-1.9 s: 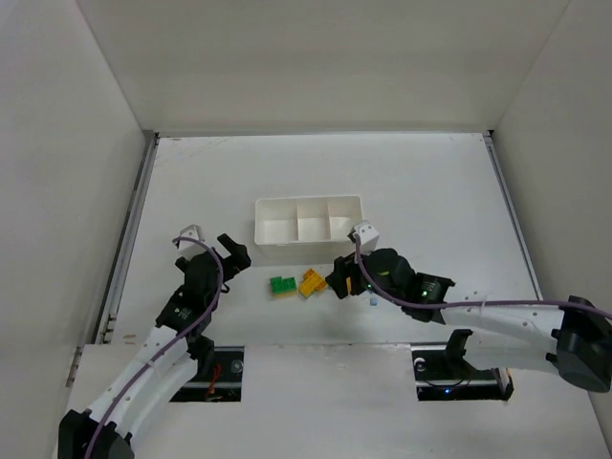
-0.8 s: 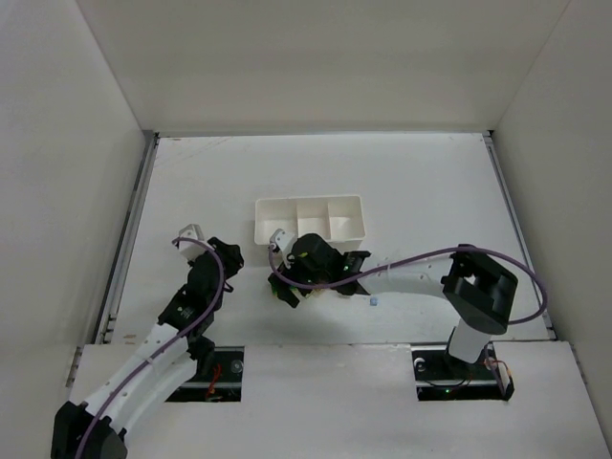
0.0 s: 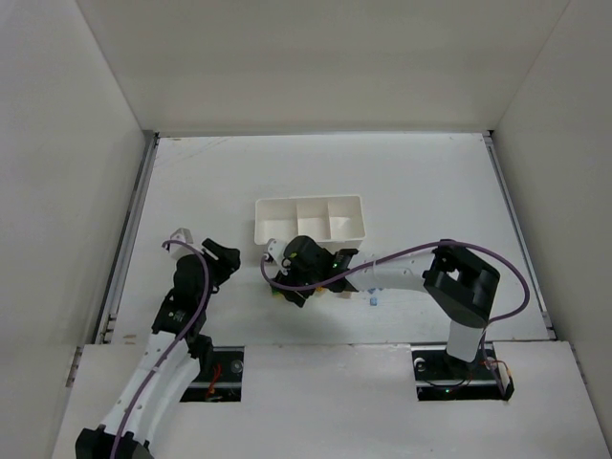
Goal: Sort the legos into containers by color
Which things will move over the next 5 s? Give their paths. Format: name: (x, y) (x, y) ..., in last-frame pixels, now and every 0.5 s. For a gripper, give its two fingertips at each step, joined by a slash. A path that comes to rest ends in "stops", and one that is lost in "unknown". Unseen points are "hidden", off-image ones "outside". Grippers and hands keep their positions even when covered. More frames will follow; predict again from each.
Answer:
green rectangular lego brick: hidden (286, 286) (288, 278) (286, 273) (287, 267) (289, 260) (301, 232) (312, 216) hidden (341, 230) (341, 227)
green square lego brick: (276, 286) (273, 286) (276, 275) (275, 268) (277, 263) (276, 262) (274, 262) (274, 260) (277, 259) (281, 252) (284, 241)
long yellow lego plate: (284, 293) (278, 292) (279, 285) (275, 278) (277, 275) (277, 273) (277, 273) (277, 271) (280, 270) (284, 262) (288, 251)
robot's left gripper: (222, 261)/(236, 251) (235, 276)/(252, 265) (249, 269)/(267, 257) (259, 264)/(274, 253) (266, 261)/(276, 253) (268, 262)/(275, 256) (266, 264)/(273, 258) (267, 261)/(274, 255) (268, 261)/(276, 254) (274, 253)/(281, 247) (275, 238)/(280, 232)
robot's right gripper: (287, 298)/(297, 280) (284, 293)/(289, 283) (286, 285)/(292, 277) (283, 278)/(289, 271) (282, 271)/(288, 265) (282, 272)/(289, 267) (296, 240)/(304, 237) (310, 215)/(319, 212) (330, 211)/(344, 209) (333, 213)/(343, 211) (299, 250)/(317, 245)

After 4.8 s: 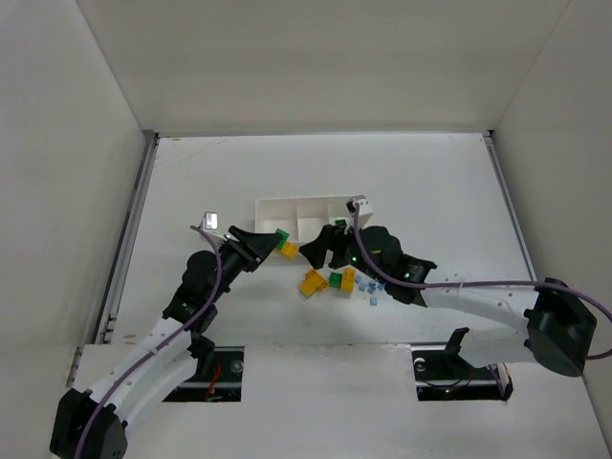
green square lego brick: (280, 238) (290, 245) hidden hidden (295, 258) (296, 245) (297, 232) (293, 231) (290, 234) (303, 224) (331, 210)
long yellow lego plate: (286, 249) (292, 254) (296, 262) (298, 272) (294, 272) (294, 257) (293, 244) (290, 242) (286, 243) (280, 242) (273, 235)
robot's left gripper: (274, 240)/(280, 234) (283, 245)/(289, 239) (291, 257)/(298, 250) (292, 258)/(299, 252) (290, 258)/(297, 251) (264, 245)/(270, 238) (277, 264)/(289, 257) (281, 254)/(292, 248) (289, 249)/(294, 246) (280, 250)/(285, 249) (274, 240)/(281, 237)
robot's right gripper: (301, 247)/(321, 241) (295, 257)/(312, 245) (289, 260)/(305, 245) (287, 263)/(300, 251) (288, 262)/(299, 252) (288, 260)/(299, 252) (291, 228)/(305, 224) (288, 233)/(301, 230) (283, 235)/(296, 234) (293, 228)/(304, 229) (337, 209)/(351, 211)

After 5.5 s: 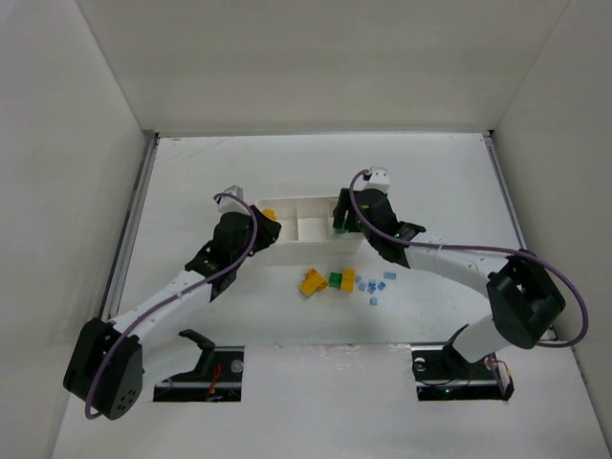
long yellow lego plate: (270, 219) (273, 224) (280, 231) stops
yellow rectangular lego brick: (348, 280) (348, 280) (348, 280) hidden hidden (345, 258) (339, 261) (333, 260) (320, 245) (299, 227) (286, 225)
green square lego brick: (336, 280) (336, 280) (336, 280) (336, 280) (335, 276) (332, 259) (326, 262) (319, 261) (303, 257) (282, 252) (285, 252)
long green lego plate: (339, 282) (339, 282) (339, 282) (339, 282) (339, 278) (336, 261) (329, 264) (322, 263) (304, 258) (279, 254) (282, 253)
robot's left gripper: (271, 227)/(278, 224) (269, 228)/(276, 225) (261, 224)/(274, 219) (286, 247)/(299, 246) (294, 270)/(309, 271) (303, 270)/(325, 271) (309, 263)/(326, 262) (315, 257)/(324, 256) (286, 250)/(294, 248) (266, 252)/(273, 250) (263, 247)/(271, 244)
robot's right gripper: (336, 210)/(358, 212) (338, 243)/(351, 242) (339, 270)/(359, 268) (342, 279)/(357, 277) (343, 276)/(353, 275) (344, 257)/(354, 257) (336, 258)/(344, 258) (332, 261)/(340, 261) (334, 246)/(341, 246) (294, 223)/(302, 223) (284, 219)/(301, 220)

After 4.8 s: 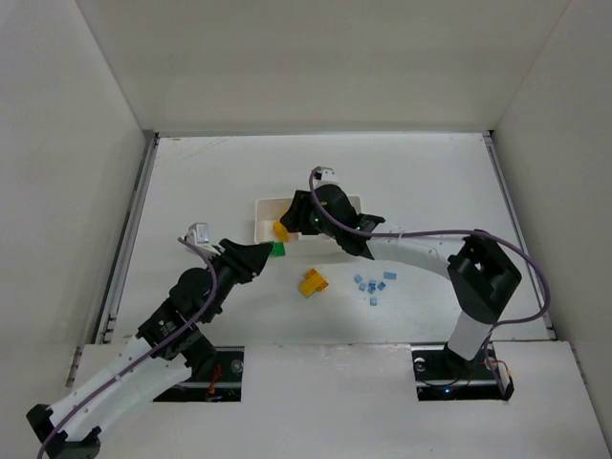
green square lego brick: (277, 249) (298, 257) (316, 275) (319, 281) (317, 281) (317, 284) hidden (317, 272) (325, 243) (326, 233) (325, 231)
long green lego plate: (274, 251) (294, 257) (311, 274) (314, 280) (314, 281) (314, 284) (313, 283) (315, 276) (323, 247) (323, 238) (321, 236)
robot's left gripper: (262, 247)/(269, 244) (283, 249)/(291, 245) (308, 270)/(314, 266) (311, 274)/(317, 270) (311, 275)/(317, 271) (311, 277)/(317, 272) (311, 276)/(316, 272) (304, 269)/(313, 261) (294, 253)/(303, 251) (307, 257)/(321, 257) (317, 246)/(327, 246)
robot's right gripper: (282, 219)/(296, 219) (317, 241)/(330, 236) (309, 292)/(321, 270) (310, 290)/(320, 271) (307, 284)/(314, 273) (306, 279)/(313, 268) (306, 279)/(312, 270) (309, 272)/(315, 263) (321, 239)/(329, 235) (321, 226)/(330, 225) (319, 228)/(327, 228)

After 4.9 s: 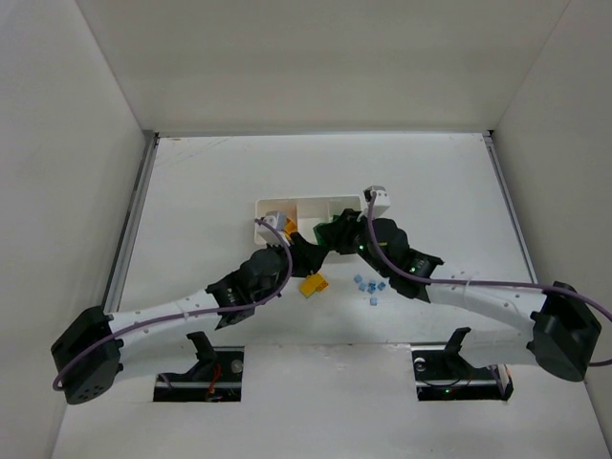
green square lego brick: (325, 231) (327, 231) (347, 214) (339, 220) hidden hidden (337, 214) stops
long green lego plate: (320, 236) (322, 236) (310, 226) (320, 222) (336, 212) (351, 222) stops
robot's left gripper: (316, 247)/(327, 247) (322, 243)/(327, 243) (308, 230)/(312, 230) (318, 228)/(322, 227) (335, 215)/(339, 214) (333, 216)/(348, 214) (338, 246)/(350, 249) (328, 259)/(339, 262) (342, 275)/(354, 280) (360, 280)/(371, 285) (362, 282)/(369, 286)
robot's right gripper: (319, 227)/(328, 227) (322, 227)/(330, 227) (346, 210)/(353, 212) (344, 208)/(360, 211) (372, 240)/(380, 241) (373, 282)/(381, 282) (369, 293)/(377, 293) (371, 298)/(373, 298) (385, 259)/(388, 260) (393, 240)/(395, 241) (389, 241)/(391, 242)

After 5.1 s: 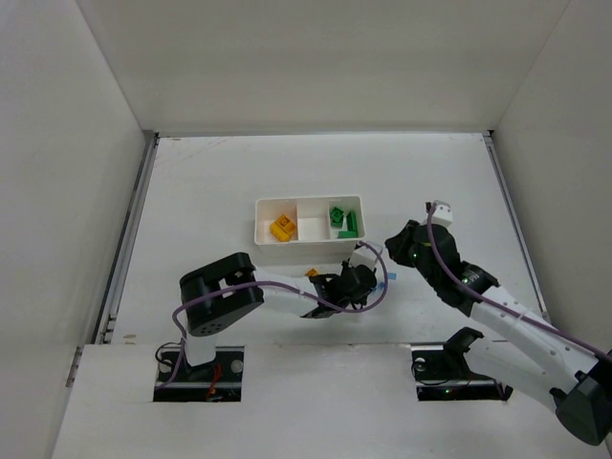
small light blue lego: hidden hidden (357, 276) (357, 276) (357, 276) (357, 276) hidden hidden hidden (318, 229) (318, 229)
robot's left gripper: (362, 283)/(368, 286) (358, 283)/(363, 286) (324, 265)/(330, 267) (285, 238)/(291, 238) (306, 225)/(312, 225) (307, 221)/(317, 221) (307, 226)/(318, 227) (303, 252)/(313, 253) (314, 267)/(324, 270) (329, 287)/(339, 291) (365, 291)/(375, 297)
robot's right gripper: (389, 241)/(391, 241) (384, 238)/(386, 239) (336, 218)/(338, 218) (311, 217)/(320, 217) (346, 225)/(350, 226) (353, 278)/(363, 277) (356, 276)/(364, 275) (356, 267)/(359, 267) (320, 215)/(323, 215) (319, 208)/(328, 208) (355, 222)/(364, 223)

